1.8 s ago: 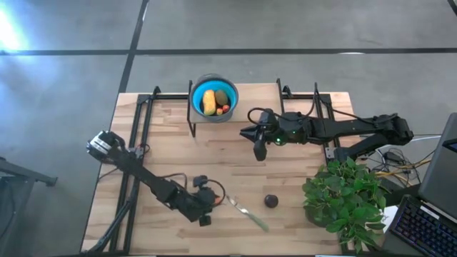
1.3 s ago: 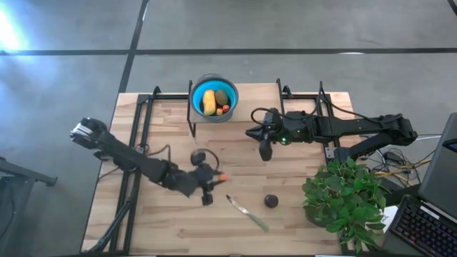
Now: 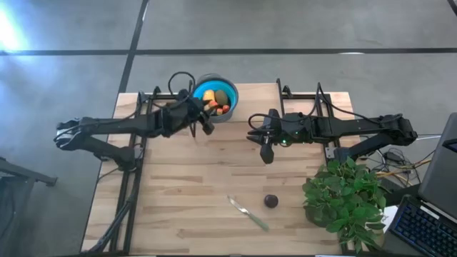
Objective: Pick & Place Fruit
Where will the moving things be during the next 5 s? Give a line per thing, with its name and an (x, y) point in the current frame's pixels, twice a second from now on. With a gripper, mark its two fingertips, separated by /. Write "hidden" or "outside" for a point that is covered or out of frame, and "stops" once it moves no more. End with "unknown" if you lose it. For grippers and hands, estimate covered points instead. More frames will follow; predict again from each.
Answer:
small orange peach: (213, 104) (206, 98) (204, 100) (203, 103) stops
robot's left gripper: (212, 101)/(215, 105) (205, 93)/(209, 96) (203, 98)/(207, 101) (201, 100)/(205, 104) (201, 100)/(205, 104) (199, 98)/(207, 103) (200, 98)/(207, 104) (203, 115)/(210, 123) (197, 133)/(203, 142) stops
robot's right gripper: (247, 137)/(248, 134) (247, 136)/(248, 135) (247, 137)/(248, 134) (247, 136)/(247, 135) (247, 145)/(247, 143) (256, 165)/(256, 158) (266, 186)/(262, 174) (274, 197)/(268, 182) (271, 202)/(266, 186) (273, 208)/(268, 194) (274, 212)/(269, 196)

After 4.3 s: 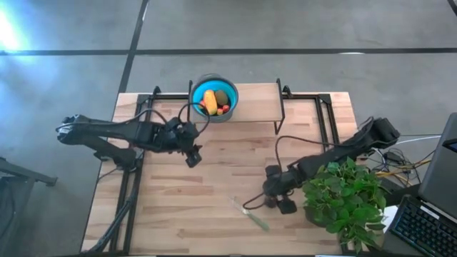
dark purple plum: (271, 201) (271, 201) hidden hidden hidden (239, 169) (230, 141) (224, 123) (220, 107) (218, 107) (217, 110)
robot's left gripper: (196, 136)/(202, 145) (196, 137)/(202, 146) (196, 135)/(202, 144) (195, 136)/(201, 145) (193, 139)/(198, 148) (191, 143)/(196, 152) (194, 148)/(198, 157) stops
robot's right gripper: (272, 206)/(267, 191) (274, 210)/(269, 195) (273, 212)/(269, 196) (269, 211)/(266, 200) (257, 201)/(255, 190) (236, 175)/(236, 163) (226, 147)/(227, 135) (220, 119)/(223, 108) (215, 107)/(219, 97) (214, 111)/(219, 98) (215, 111)/(221, 96)

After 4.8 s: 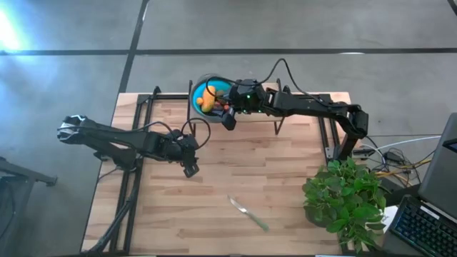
robot's right gripper: (214, 111)/(220, 96) (219, 120)/(223, 105) (224, 153)/(225, 140) (233, 179)/(233, 168) (245, 196)/(246, 188) (252, 209)/(253, 203) (254, 211)/(255, 207) (256, 218)/(257, 213) (256, 224)/(259, 213) (254, 219)/(256, 208) (248, 207)/(251, 197)

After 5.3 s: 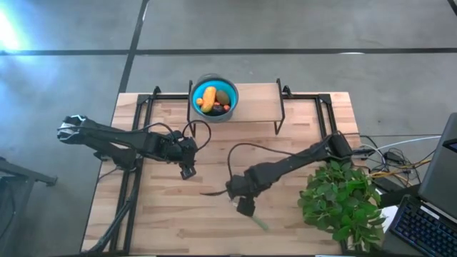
green-handled knife: (248, 213) (248, 213) (248, 213) (249, 213) (250, 212) (251, 211) (252, 209) (254, 204) stops
robot's right gripper: (245, 203)/(248, 192) (239, 213)/(242, 201) (246, 217)/(248, 207) (248, 219)/(252, 207) (250, 220)/(253, 210) (250, 221)/(254, 210) (252, 215)/(257, 207) (257, 210)/(260, 205) stops

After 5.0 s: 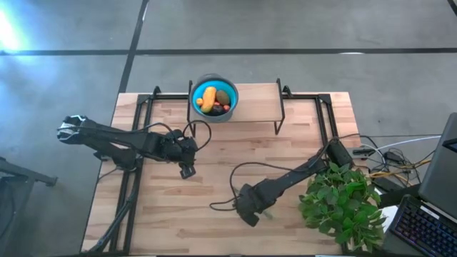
green-handled knife: (253, 204) (253, 204) (253, 204) (254, 204) (254, 203) (253, 203) (251, 202) (248, 202) (246, 202) stops
robot's left gripper: (192, 150)/(195, 159) (192, 150)/(195, 159) (192, 150)/(195, 159) (192, 150)/(195, 159) (192, 150)/(195, 159) (192, 150)/(195, 160) (196, 171)/(198, 180) (204, 178)/(205, 186) (214, 186)/(214, 195) (225, 190)/(224, 200) (227, 191)/(226, 200)
robot's right gripper: (257, 206)/(257, 206) (256, 207)/(257, 206) (253, 209)/(257, 203) (252, 207)/(255, 201) (254, 201)/(255, 200) (253, 200)/(254, 200) (252, 201)/(252, 200) (248, 203)/(249, 202) stops

